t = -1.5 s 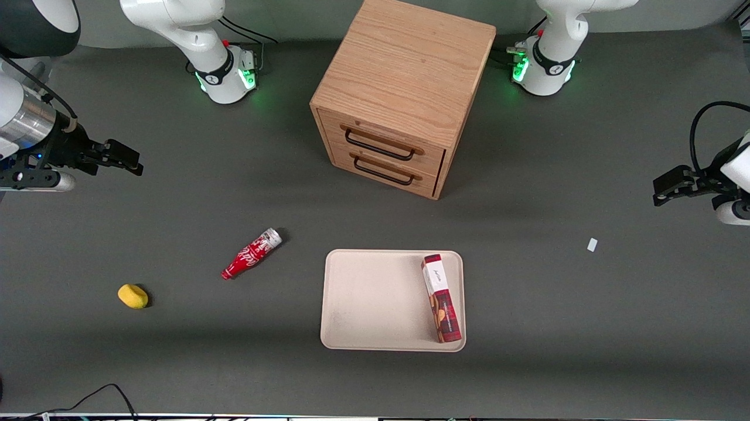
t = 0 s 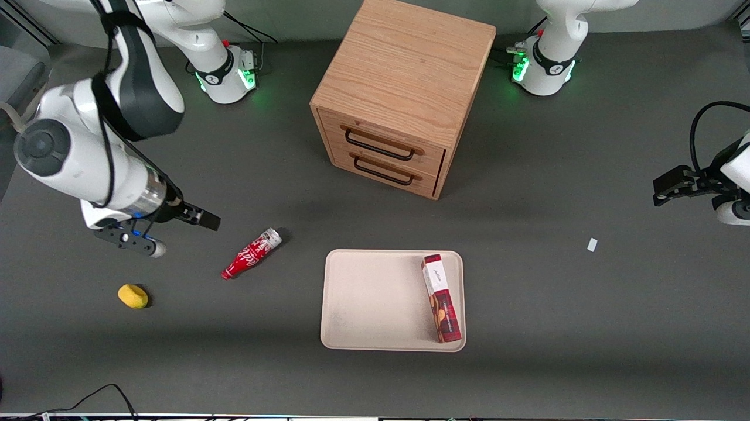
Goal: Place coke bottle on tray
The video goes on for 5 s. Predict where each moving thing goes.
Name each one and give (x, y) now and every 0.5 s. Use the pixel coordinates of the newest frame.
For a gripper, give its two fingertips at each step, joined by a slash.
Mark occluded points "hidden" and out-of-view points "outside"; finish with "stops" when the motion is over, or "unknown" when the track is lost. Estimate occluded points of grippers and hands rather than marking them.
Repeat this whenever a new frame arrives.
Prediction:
red coke bottle: (253, 253) (253, 253) (253, 253) (253, 253) (252, 257) (268, 273) (291, 293) (318, 301) (332, 303) (336, 304) (346, 304)
gripper: (182, 214)/(216, 226) (233, 234)/(256, 257) (242, 239)/(262, 262) (251, 245)/(266, 263) (254, 250)/(264, 262) (235, 269)/(250, 281) (268, 297)/(287, 302) (311, 296)/(331, 293) (325, 300)/(343, 297) (330, 301)/(348, 299) (326, 305)/(356, 302)

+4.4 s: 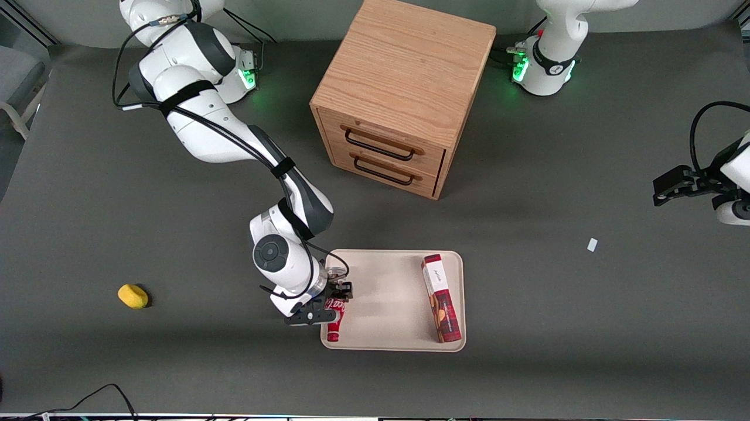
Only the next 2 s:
red coke bottle: (335, 304) (345, 304) (354, 304) (363, 303) (370, 303)
gripper: (330, 301)/(347, 299) (326, 304)/(356, 301) (311, 310)/(343, 308) (213, 279)/(250, 281) (154, 246)/(192, 250)

